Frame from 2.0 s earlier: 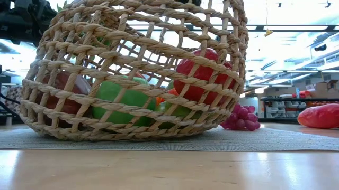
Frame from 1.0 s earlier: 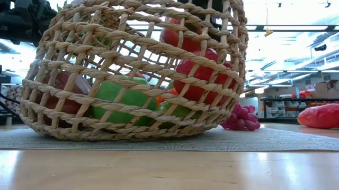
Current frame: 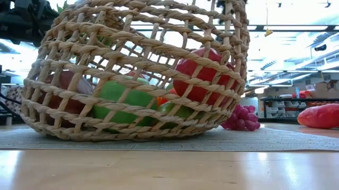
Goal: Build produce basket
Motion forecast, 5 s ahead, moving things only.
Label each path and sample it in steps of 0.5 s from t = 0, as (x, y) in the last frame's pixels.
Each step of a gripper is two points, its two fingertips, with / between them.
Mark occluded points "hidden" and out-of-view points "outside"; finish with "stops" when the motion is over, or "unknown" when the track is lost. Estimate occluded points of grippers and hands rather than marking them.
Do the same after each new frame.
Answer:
red-orange mango: (323, 116) (323, 116) (323, 116) (323, 116) (323, 116) (321, 116) (316, 116) (300, 99) (260, 49) hidden hidden
robot's right gripper: (218, 14)/(220, 27) (258, 39)/(266, 46) (297, 77)/(312, 71) (306, 92)/(320, 85) (315, 99)/(326, 92) (315, 112)/(326, 105) (309, 116)/(316, 110) (302, 106)/(308, 102) (254, 53)/(262, 58) outside outside

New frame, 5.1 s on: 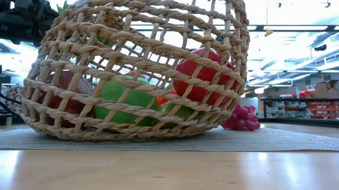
red-orange mango: hidden (180, 1) (167, 29) (155, 58) (160, 71) (164, 74) stops
robot's right gripper: outside outside (166, 25)/(155, 5) (161, 50)/(149, 32) (162, 14)/(156, 3) outside outside/(322, 10) outside outside outside outside

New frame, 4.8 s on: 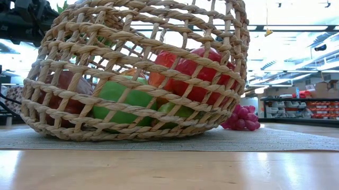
dark red round fruit: hidden hidden hidden hidden hidden hidden hidden hidden (184, 24) (192, 47) (197, 62)
robot's right gripper: outside outside outside outside outside outside outside outside (192, 10)/outside (211, 42)/(193, 40) (223, 27)/(203, 29)

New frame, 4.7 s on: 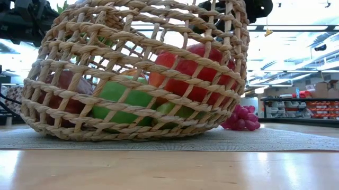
purple grape bunch: (240, 118) (240, 118) (240, 118) (240, 118) (243, 118) (246, 117) (246, 117) (246, 112) (247, 109) (242, 61) hidden
robot's right gripper: (214, 41)/(194, 41) (237, 36)/(216, 39) (245, 87)/(228, 85) (252, 101)/(233, 101) (257, 116)/(236, 117) (257, 120)/(238, 119) (255, 120)/(239, 120) (252, 114)/(241, 113) (252, 109)/(245, 109) (244, 65)/(240, 68) outside

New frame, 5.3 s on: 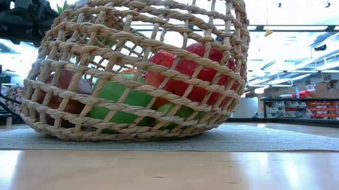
purple grape bunch: hidden hidden (179, 17) (169, 41) stops
robot's right gripper: outside outside (190, 7)/(181, 23) (212, 2)/(203, 19) (243, 22)/(234, 36) (273, 15)/(257, 31) (279, 26)/(263, 44) (267, 45)/(260, 58) stops

